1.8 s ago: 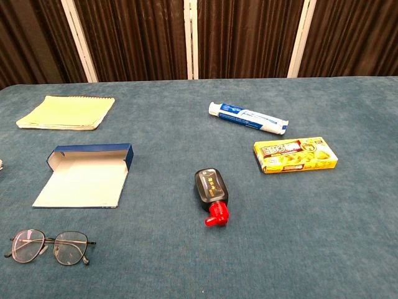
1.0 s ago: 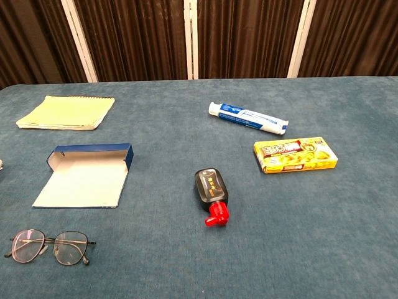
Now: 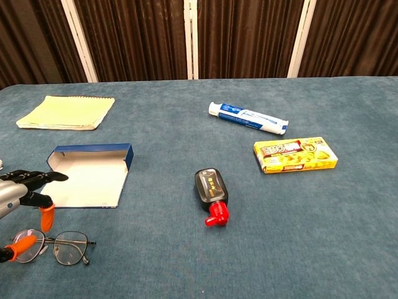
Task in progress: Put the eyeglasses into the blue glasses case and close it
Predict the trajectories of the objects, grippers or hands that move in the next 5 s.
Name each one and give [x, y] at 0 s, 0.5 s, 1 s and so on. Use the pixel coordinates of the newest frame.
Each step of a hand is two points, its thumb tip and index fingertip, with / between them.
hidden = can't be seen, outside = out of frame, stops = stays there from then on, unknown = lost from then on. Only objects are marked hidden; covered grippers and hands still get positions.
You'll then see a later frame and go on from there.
thin-framed eyeglasses: [50, 247] [50, 247] [48, 247] [60, 215] [80, 182] [90, 168] [92, 167] [96, 169] [100, 165] [101, 162] [101, 162]
left robot hand with orange fingertips: [35, 237]/[46, 230] [43, 242]/[51, 235] [45, 241]/[50, 237] [57, 208]/[61, 206] [78, 175]/[81, 173] [88, 163]/[91, 161] [87, 168]/[97, 140] [91, 174]/[111, 114] [101, 163]/[116, 107] [97, 160]/[114, 105] [114, 168]/[135, 111]

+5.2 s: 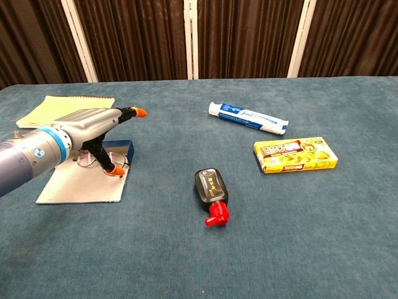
thin-framed eyeglasses: [101, 162] [96, 159] [95, 158] [95, 158] [93, 156] stops
left robot hand with orange fingertips: [123, 173]/[146, 114] [119, 164]/[137, 108] [112, 160]/[129, 104] [106, 167]/[126, 111] [105, 159]/[121, 105] [95, 167]/[116, 107] [62, 198]/[93, 133] [77, 201]/[103, 153] [82, 205]/[105, 157] [84, 205]/[104, 160] [83, 199]/[101, 158]

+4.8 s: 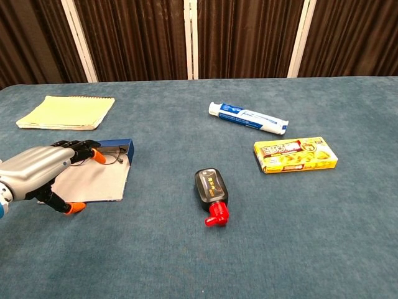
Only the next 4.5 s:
thin-framed eyeglasses: [93, 156] [95, 151] [97, 148] [97, 148] [91, 157] [79, 176] hidden hidden hidden hidden
blue glasses case: [88, 171] [90, 162] [93, 155] [95, 153] [87, 161] [75, 175] [77, 184] [80, 185] stops
left robot hand with orange fingertips: [85, 205]/[104, 163] [80, 191]/[98, 151] [84, 173]/[98, 149] [86, 165]/[95, 155] [72, 169]/[76, 164] [55, 172]/[62, 166] [69, 176]/[77, 165] [68, 188]/[94, 144] [72, 198]/[102, 152] [80, 200]/[100, 169]

